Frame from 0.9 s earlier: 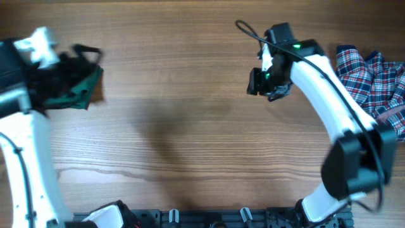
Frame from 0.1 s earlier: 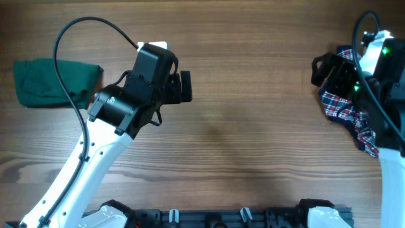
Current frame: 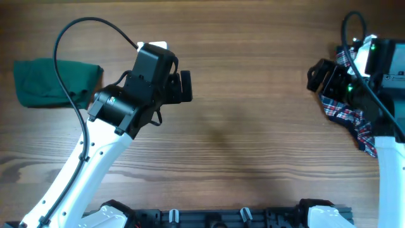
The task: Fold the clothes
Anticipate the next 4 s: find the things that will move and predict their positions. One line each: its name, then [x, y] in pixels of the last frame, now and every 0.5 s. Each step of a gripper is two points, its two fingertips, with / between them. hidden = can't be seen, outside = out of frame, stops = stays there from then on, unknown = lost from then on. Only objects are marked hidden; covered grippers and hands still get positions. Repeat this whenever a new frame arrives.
robot's left gripper: [150, 82]/[186, 80] [151, 82]/[186, 80] [151, 82]/[186, 80] [150, 82]/[186, 80] [78, 103]/[122, 105] [118, 130]/[150, 136] [121, 126]/[153, 133] stops
robot's right gripper: [310, 72]/[345, 85] [300, 128]/[338, 127] [277, 141]/[307, 140] stops

